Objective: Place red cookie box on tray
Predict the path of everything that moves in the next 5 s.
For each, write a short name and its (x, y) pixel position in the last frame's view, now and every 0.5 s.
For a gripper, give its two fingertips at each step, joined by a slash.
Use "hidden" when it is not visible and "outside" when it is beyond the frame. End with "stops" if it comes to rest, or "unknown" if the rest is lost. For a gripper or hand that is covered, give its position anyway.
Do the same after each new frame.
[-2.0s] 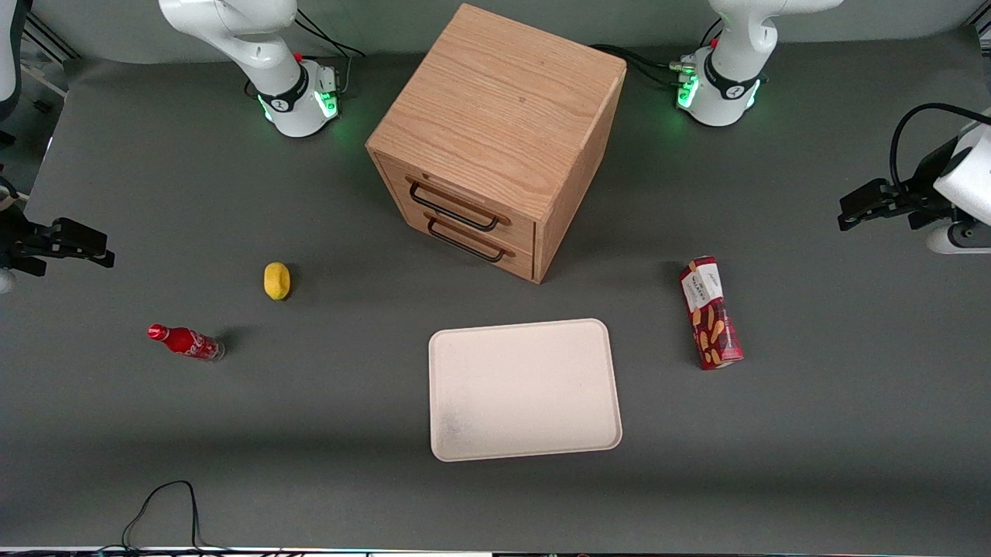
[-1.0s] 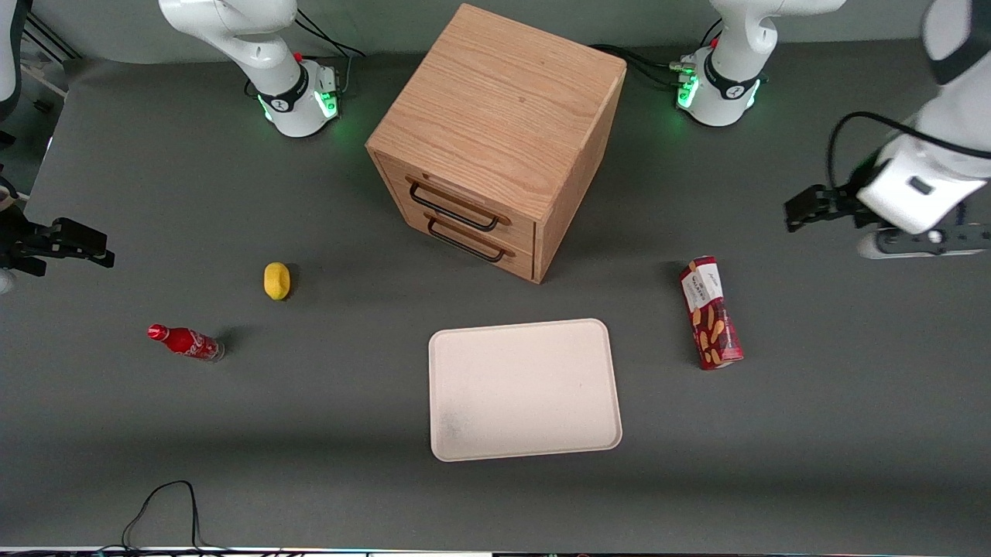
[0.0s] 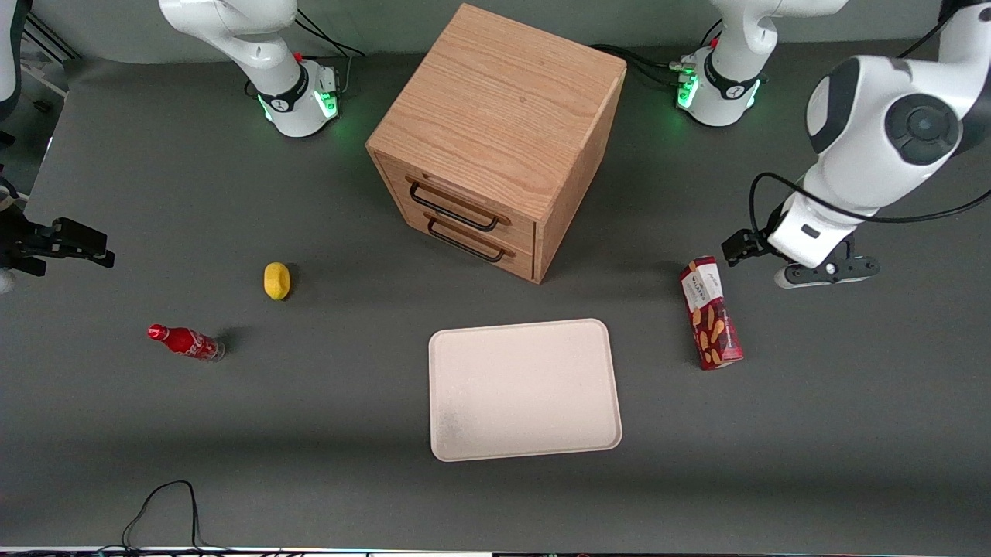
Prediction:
red cookie box: (711, 313) (711, 313) (711, 313) (711, 313) (711, 312) (719, 310) (761, 269) (787, 234) (718, 296) (629, 350) (617, 366)
gripper: (731, 262)/(782, 256) (708, 288)/(753, 282) (697, 303)/(740, 298) (694, 313)/(735, 308) (708, 316)/(720, 315) (722, 315)/(723, 315) (772, 260)/(774, 259) (797, 234)/(799, 234) (720, 302)/(722, 302) (622, 353)/(624, 353) (610, 375)/(611, 375)

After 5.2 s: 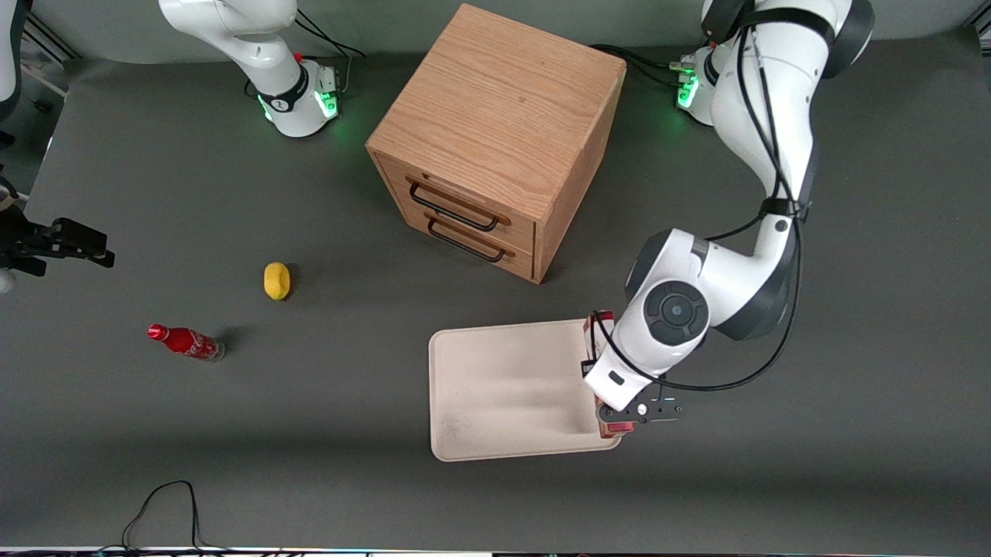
gripper: (609, 379)/(610, 379) (603, 385)/(604, 385) (595, 389)/(606, 388) (584, 381)/(630, 378) (619, 312)/(678, 308) (656, 258)/(722, 254) (765, 246)/(829, 243) (841, 243)/(906, 242) (851, 242)/(916, 240) (844, 232)/(909, 230) (846, 232)/(911, 229)

